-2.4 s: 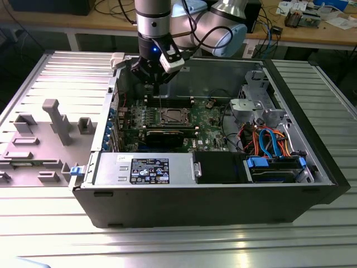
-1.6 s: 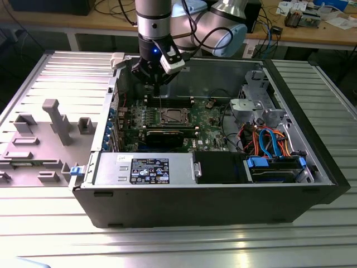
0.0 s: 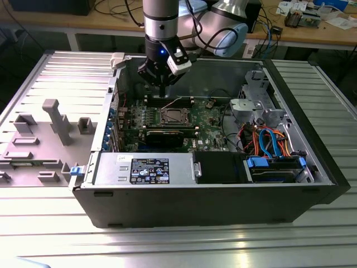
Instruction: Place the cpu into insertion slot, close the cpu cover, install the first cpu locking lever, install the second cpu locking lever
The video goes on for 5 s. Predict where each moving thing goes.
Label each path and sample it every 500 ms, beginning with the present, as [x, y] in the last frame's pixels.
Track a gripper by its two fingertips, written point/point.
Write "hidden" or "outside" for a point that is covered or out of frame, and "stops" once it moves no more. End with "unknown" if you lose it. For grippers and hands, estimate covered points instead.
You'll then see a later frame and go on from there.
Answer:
gripper: [163, 96]/[162, 96] [165, 96]/[164, 96] [166, 98]/[166, 98] [169, 100]/[168, 100] [169, 100]/[169, 100] [171, 101]/[171, 101] [171, 101]/[171, 101] [172, 101]/[172, 101] [173, 101]/[173, 101] [175, 101]/[175, 101] [177, 102]/[177, 102]

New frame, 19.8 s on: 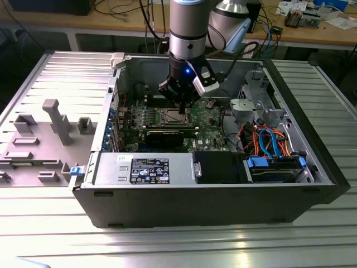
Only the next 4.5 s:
gripper: [182, 112]/[182, 112] [180, 115]/[180, 115] [179, 115]/[179, 115] [179, 116]/[179, 116] [179, 116]/[179, 116] [179, 116]/[179, 116] [177, 116]/[177, 116] [174, 117]/[173, 117] [169, 118]/[169, 118] [167, 122]/[167, 122]

